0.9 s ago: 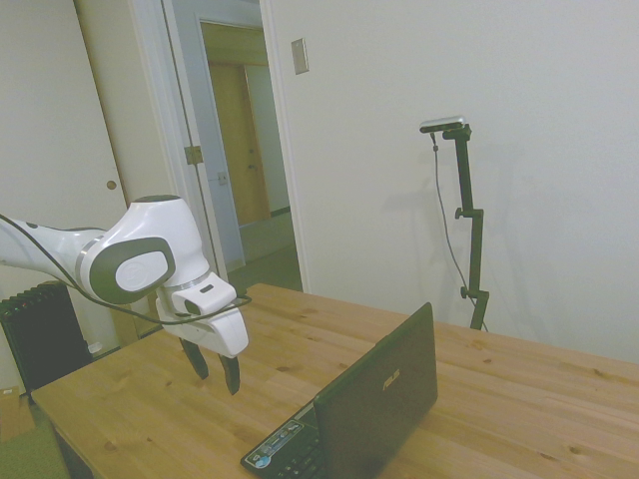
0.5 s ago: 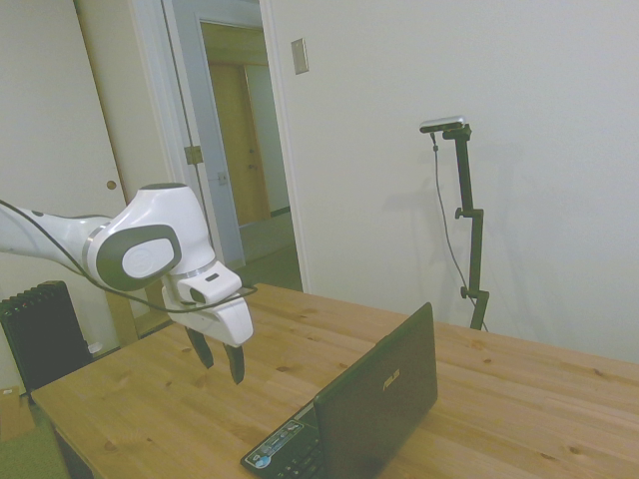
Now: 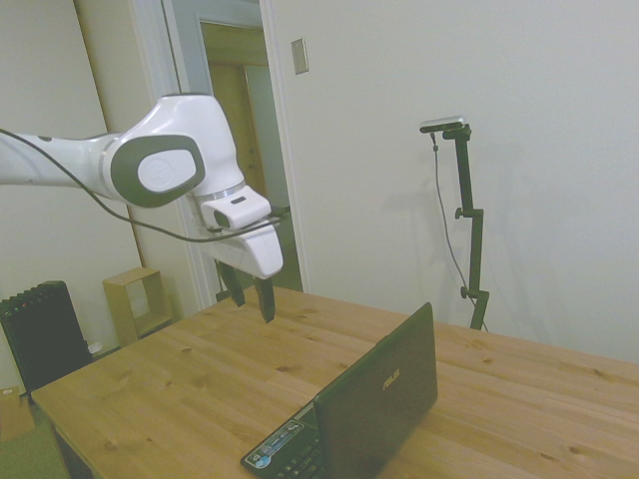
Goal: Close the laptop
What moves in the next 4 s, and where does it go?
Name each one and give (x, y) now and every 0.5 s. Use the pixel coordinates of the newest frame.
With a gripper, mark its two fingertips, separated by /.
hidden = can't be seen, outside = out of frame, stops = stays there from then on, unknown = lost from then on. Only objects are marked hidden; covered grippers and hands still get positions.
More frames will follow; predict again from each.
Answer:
gripper: (269, 311)/(242, 297) (328, 306)/(298, 285) (437, 386)/(387, 346) (479, 459)/(423, 407) (467, 451)/(416, 407) (462, 445)/(419, 408) (436, 417)/(414, 400) (396, 388)/(395, 388) (373, 370)/(373, 370)

